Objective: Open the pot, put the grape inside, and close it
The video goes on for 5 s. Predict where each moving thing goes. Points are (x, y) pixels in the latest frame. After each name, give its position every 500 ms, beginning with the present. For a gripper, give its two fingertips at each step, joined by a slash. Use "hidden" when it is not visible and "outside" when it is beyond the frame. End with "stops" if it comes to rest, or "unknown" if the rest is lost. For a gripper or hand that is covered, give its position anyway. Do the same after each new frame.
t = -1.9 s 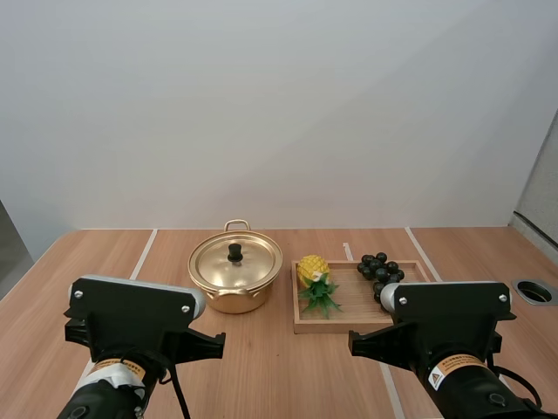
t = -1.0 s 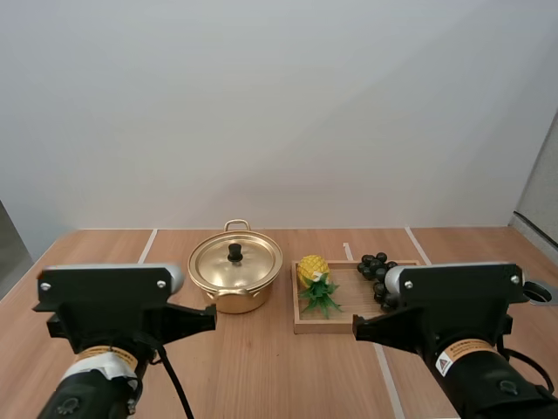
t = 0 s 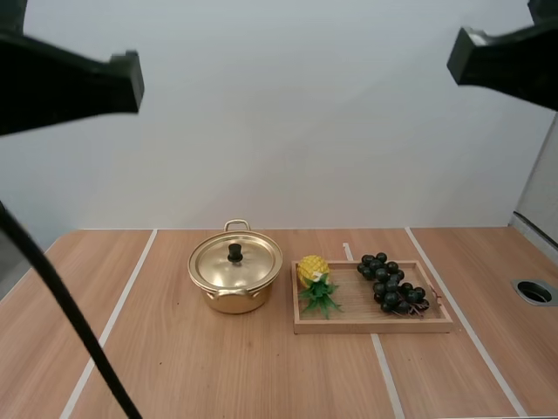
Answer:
robot's left gripper: outside outside outside (130, 9)/(192, 36) (193, 143)/(231, 159) (215, 196)/(244, 216) (217, 226)/(244, 245) (222, 233)/(248, 253) (229, 238)/(254, 259) (230, 244)/(254, 264) (230, 248)/(252, 265)
robot's right gripper: outside outside outside (412, 10)/outside (412, 37)/(482, 21) (413, 47)/(482, 30) (413, 49)/(482, 32) (412, 52)/(480, 34) (411, 56)/(479, 38) (411, 61)/(479, 44) (411, 62)/(479, 45)

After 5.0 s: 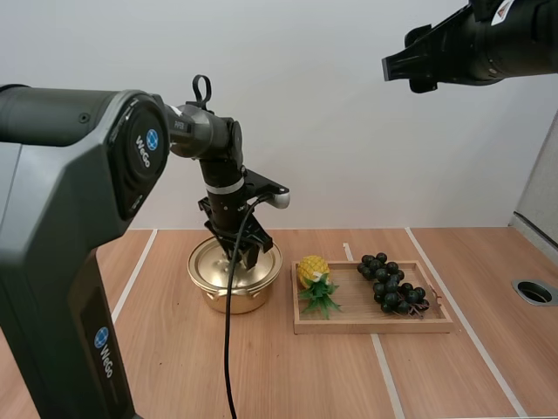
bunch of dark grapes: (391, 285) (391, 285) (391, 285) (391, 285) (391, 285) (391, 285) (391, 285) (391, 285) (396, 257) (400, 229) (363, 209)
robot's left gripper: (230, 248)/(252, 265) (234, 249)/(244, 256) (220, 116)/(233, 126) outside outside outside outside outside outside outside outside
robot's right gripper: (411, 62)/(479, 45) (411, 62)/(479, 45) (390, 104)/(448, 92) (382, 176)/(430, 170) (371, 230)/(414, 224) (367, 255)/(407, 250) (363, 274)/(400, 267) (361, 285)/(396, 278) (367, 284)/(391, 278) (373, 258)/(393, 253) (351, 172)/(373, 166)

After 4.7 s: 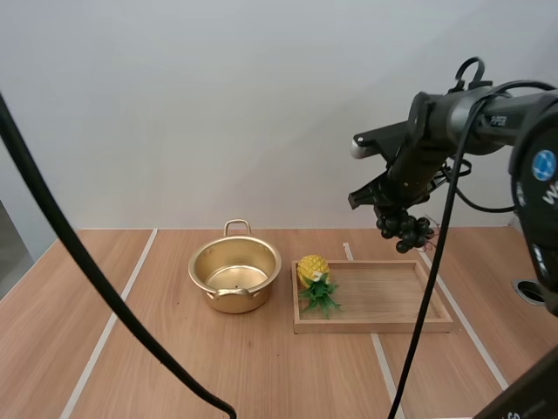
bunch of dark grapes: (402, 218) (337, 204) (272, 189) (241, 204) (234, 235) (235, 254) (238, 267) (236, 270) (234, 273) stops
robot's right gripper: (377, 218)/(398, 212) (309, 152)/(330, 144) (229, 160)/(250, 151) (216, 208)/(234, 201) (207, 227)/(224, 221) (209, 253)/(226, 247) (220, 271)/(236, 263) (227, 283)/(241, 275) (229, 285)/(242, 278) (214, 283)/(244, 269) (215, 211)/(248, 198)

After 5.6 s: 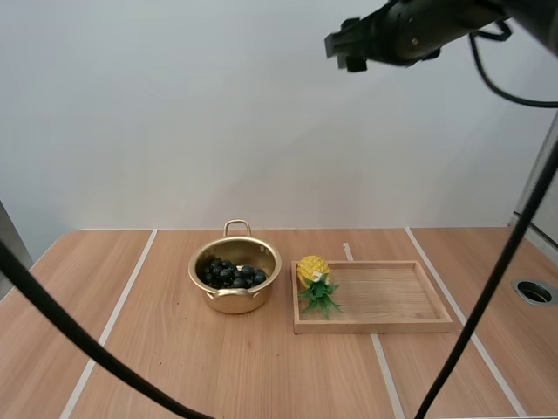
gold pot lid with black knob: hidden hidden hidden (189, 81) (210, 166) (228, 236) (234, 250) (234, 254) (235, 258) stops
robot's left gripper: outside outside outside (180, 58)/(198, 69) (217, 172)/(229, 181) (228, 226)/(238, 233) (234, 235)/(243, 242) (233, 243)/(241, 249) (234, 249)/(242, 256) (234, 250)/(242, 256) (226, 245)/(251, 260)
robot's right gripper: (339, 58)/(388, 51) outside outside outside outside outside stops

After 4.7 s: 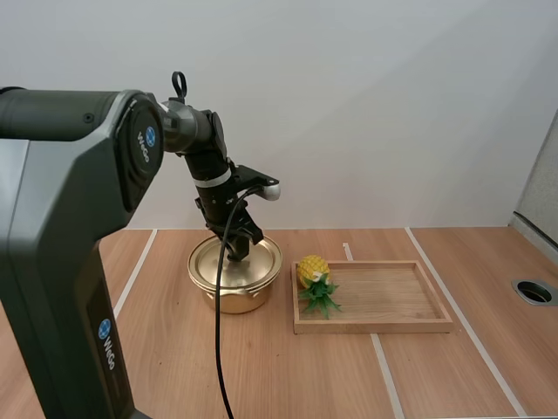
robot's left gripper: (233, 249)/(243, 257) (226, 221)/(252, 236) outside/(214, 14) outside outside outside (53, 131)/(53, 131) (121, 239)/(121, 239) (135, 297)/(136, 296) (137, 300)/(137, 300) (145, 302)/(145, 302)
robot's right gripper: outside outside outside outside outside outside (476, 124)/(476, 124) (408, 252)/(408, 252) (398, 310)/(398, 310) stops

